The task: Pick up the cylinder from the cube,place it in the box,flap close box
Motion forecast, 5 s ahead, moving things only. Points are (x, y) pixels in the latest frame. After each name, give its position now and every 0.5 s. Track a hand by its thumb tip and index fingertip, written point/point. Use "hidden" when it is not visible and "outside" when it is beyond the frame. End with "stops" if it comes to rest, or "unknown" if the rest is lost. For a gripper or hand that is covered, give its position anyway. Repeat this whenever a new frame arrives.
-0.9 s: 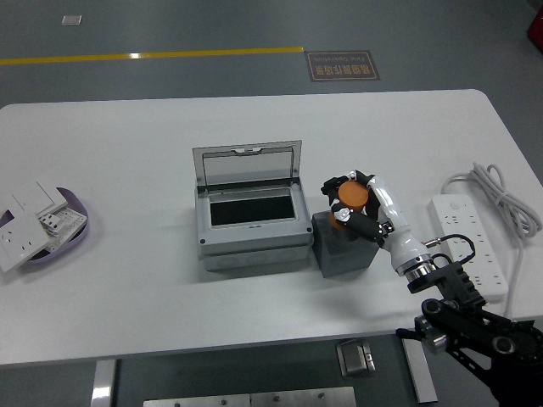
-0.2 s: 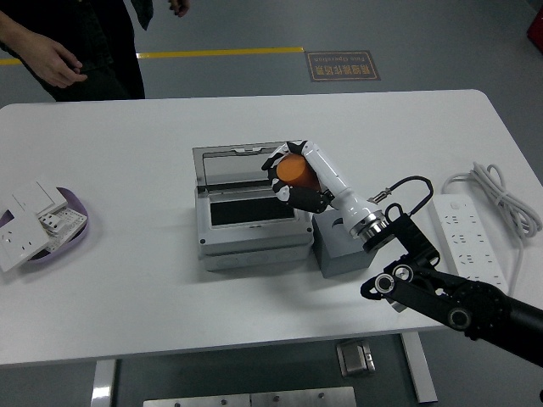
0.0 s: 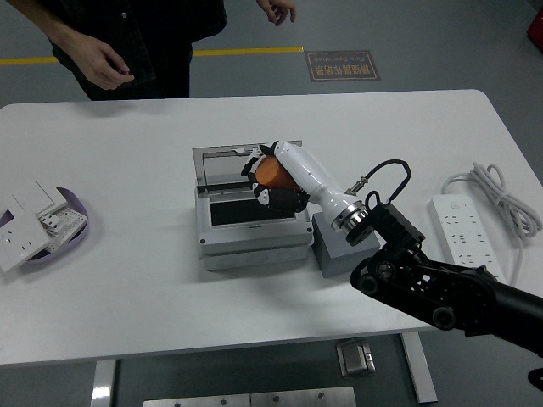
orange cylinder: (277, 176) (260, 196) (259, 206) (248, 215) hidden (250, 209) (250, 209) (250, 209) hidden hidden hidden
white and black robot hand: (255, 187)/(243, 173) (243, 211)/(230, 197) (241, 222)/(226, 201) (223, 234)/(220, 183) (216, 201)/(220, 148) (235, 154)/(239, 118) (235, 172)/(236, 141) (234, 206)/(233, 176) (255, 205)/(255, 176) (313, 165)/(315, 141) (352, 157)/(354, 136)
human hand on the left: (128, 70)/(132, 78) (186, 127)/(172, 157) (221, 148)/(195, 188) (221, 147)/(198, 188) (222, 148)/(197, 188) (223, 149)/(198, 189) (223, 151)/(198, 190) (208, 146)/(181, 183) (129, 118)/(118, 138) (58, 93)/(68, 95) outside
human hand on the right: (272, 20)/(293, 21) (284, 102)/(304, 123) (273, 145)/(304, 181) (276, 146)/(306, 183) (277, 145)/(310, 180) (278, 146)/(307, 183) (282, 143)/(313, 174) (283, 142)/(315, 168) (282, 144)/(315, 165) outside outside

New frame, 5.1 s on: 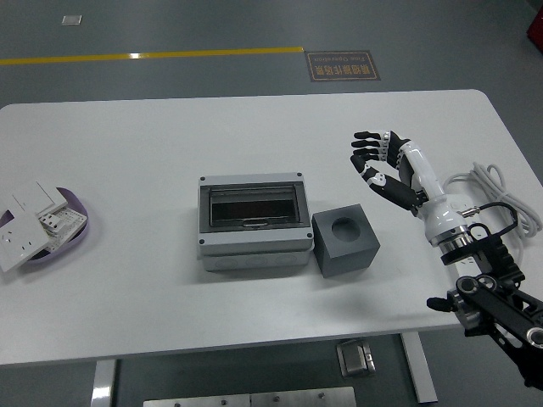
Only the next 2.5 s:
white and black robot hand: (352, 157)/(355, 135) (351, 160)/(356, 136) (372, 167)/(364, 127) (367, 174)/(356, 134) (367, 174)/(356, 133) (367, 176)/(353, 137)

